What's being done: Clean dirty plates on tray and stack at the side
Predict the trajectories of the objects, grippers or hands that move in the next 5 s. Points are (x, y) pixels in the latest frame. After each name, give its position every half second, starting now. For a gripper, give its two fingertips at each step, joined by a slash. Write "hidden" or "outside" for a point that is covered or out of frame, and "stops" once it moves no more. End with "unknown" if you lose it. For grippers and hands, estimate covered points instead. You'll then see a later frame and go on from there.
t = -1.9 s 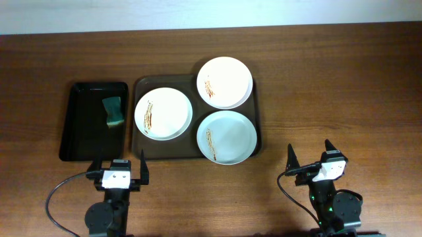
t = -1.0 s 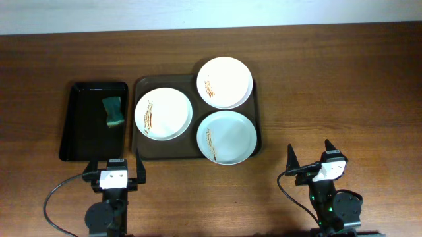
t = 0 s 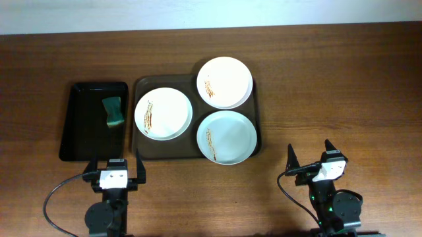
robot's left gripper: (98, 152)/(135, 150) (98, 152)/(135, 150) (97, 152)/(134, 150) (96, 152)/(134, 150) (105, 149)/(142, 151) (109, 146)/(147, 151) (114, 144)/(151, 151) (112, 121)/(150, 131) (116, 101)/(151, 111) (128, 107)/(160, 119) (136, 103)/(166, 115)
robot's right gripper: (291, 145)/(325, 141) (291, 145)/(325, 141) (291, 145)/(325, 141) (291, 145)/(325, 141) (291, 145)/(325, 141) (291, 145)/(325, 141) (292, 143)/(327, 139) (300, 143)/(338, 139) (303, 129)/(343, 124) (283, 132)/(316, 123) (270, 131)/(300, 123)

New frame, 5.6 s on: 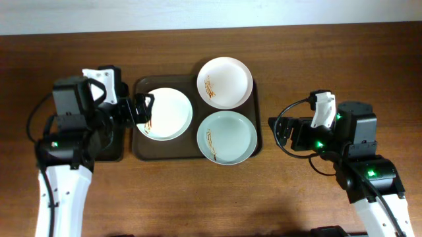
green and yellow sponge: hidden hidden hidden (113, 111) (113, 111) (114, 111) (114, 112) (102, 97) (101, 96) (100, 96) (108, 97)
robot's left gripper: (119, 100)/(150, 97) (115, 100)/(148, 96) (110, 105)/(143, 98) (100, 101)/(134, 93) (89, 103)/(108, 96) (106, 108)/(114, 105) (116, 109)/(116, 109) (102, 90)/(102, 90) (99, 87)/(99, 87) (99, 87)/(99, 87) (103, 90)/(103, 90)
robot's right gripper: (271, 121)/(299, 120) (270, 117)/(297, 117) (268, 117)/(296, 120) (273, 102)/(301, 108) (250, 96)/(276, 103) (232, 97)/(258, 102) (229, 97)/(254, 101) (191, 79)/(212, 80) (179, 105)/(195, 104) (186, 112)/(194, 113) (190, 118)/(190, 118)

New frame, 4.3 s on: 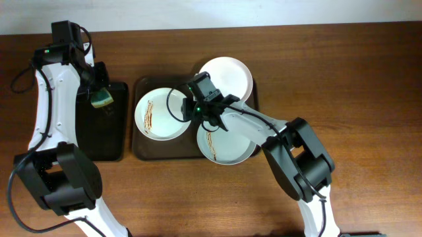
green and yellow sponge: (100, 95) (101, 97) (119, 97) (135, 98) (148, 102) (155, 106) (152, 116) (152, 129) (148, 118) (143, 103) (149, 116)
robot's left gripper: (99, 87)/(99, 87) (100, 89)/(100, 89) (121, 89)/(121, 89) (138, 89)/(138, 89) (149, 98)/(149, 98) (159, 100)/(159, 100) (151, 112)/(151, 112) (157, 133)/(157, 133) (149, 100)/(149, 100) (142, 101)/(142, 101) (145, 112)/(145, 112)
robot's right gripper: (183, 110)/(195, 110) (189, 117)/(189, 117) (194, 117)/(194, 117) stops

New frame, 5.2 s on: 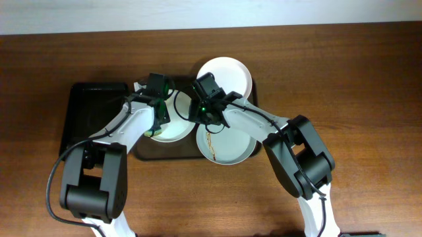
green and yellow sponge: (154, 126) (161, 124) (161, 124) (159, 125) (156, 123) (157, 114) (150, 113) (152, 114) (154, 105) (155, 97) (136, 87)
robot's left gripper: (149, 120)/(149, 120) (160, 116)/(160, 116) (157, 116)/(157, 116) (162, 118)/(162, 118) (153, 114)/(153, 114) (142, 100)/(142, 100) (156, 112)/(156, 112) (151, 108)/(151, 108) (153, 115)/(153, 115) (162, 100)/(162, 100) (136, 79)/(136, 79)
robot's right gripper: (196, 115)/(196, 115) (196, 114)/(196, 114) (195, 114)/(196, 114) (194, 109)/(194, 109) (191, 113)/(191, 113) (190, 114)/(191, 114) (192, 114)/(192, 114) (192, 114)/(192, 114) (192, 115)/(192, 115) (192, 114)/(192, 114) (182, 111)/(195, 113)

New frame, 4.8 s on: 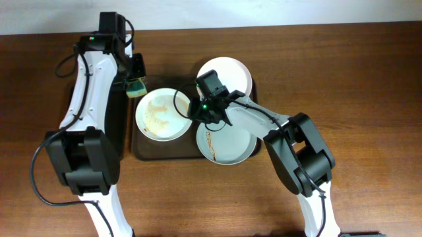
green and yellow sponge: (136, 86) (136, 88) (136, 89) (136, 89) (135, 88) hidden hidden (177, 115) (175, 107) (170, 108) (164, 110)
white plate: (164, 115) (164, 113) (172, 110) (185, 108) (190, 100) (193, 91) (192, 96) (190, 101) (189, 97) (184, 103) (179, 106)
pale pink plate: (225, 83) (225, 83) (225, 83) (225, 83) (225, 83) (225, 83) (225, 83) (225, 83) (231, 84) (236, 85) (237, 86)
robot's left gripper: (136, 77)/(136, 77) (136, 80)/(136, 80) (136, 80)/(136, 80) (136, 80)/(136, 80) (136, 80)/(136, 80) (136, 82)/(136, 82) (174, 97)/(174, 97) (183, 106)/(183, 106) (176, 97)/(176, 97) (164, 98)/(164, 98) (158, 106)/(158, 106)
robot's right gripper: (188, 114)/(194, 115) (190, 112)/(192, 113) (196, 100)/(196, 100) (215, 96)/(215, 96) (207, 92)/(207, 92) (208, 91)/(208, 91) (207, 95)/(207, 95) (209, 93)/(209, 93) (208, 92)/(208, 92) (208, 94)/(208, 94) (197, 98)/(209, 97)

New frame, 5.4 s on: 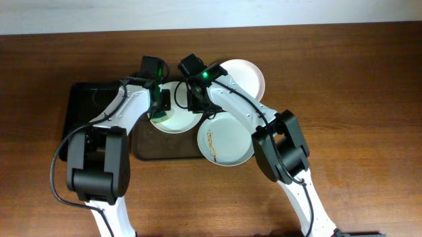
green and yellow sponge: (159, 112) (157, 101) (151, 91) hidden hidden (142, 90) (142, 90) (142, 90) (144, 90) (159, 94) (167, 98)
white plate: (175, 107) (171, 108) (175, 107) (187, 99) (214, 89) (263, 81) (289, 96) (309, 117) stops
robot's left gripper: (157, 106)/(157, 106) (150, 97)/(150, 97) (153, 74)/(153, 74) (144, 77)/(144, 77) (139, 78)/(139, 78) (138, 79)/(138, 79) (139, 79)/(139, 79) (139, 78)/(139, 78) (141, 78)/(141, 78) (158, 81)/(158, 81) (167, 87)/(167, 87)
robot's right gripper: (199, 108)/(205, 108) (197, 110)/(197, 110) (199, 110)/(199, 110) (222, 85)/(223, 85) (217, 85)/(217, 85) (291, 83)/(291, 83) (354, 104)/(354, 104) (331, 131)/(338, 135) (311, 94)/(326, 102) (257, 104)/(278, 108) (249, 138)/(264, 143)

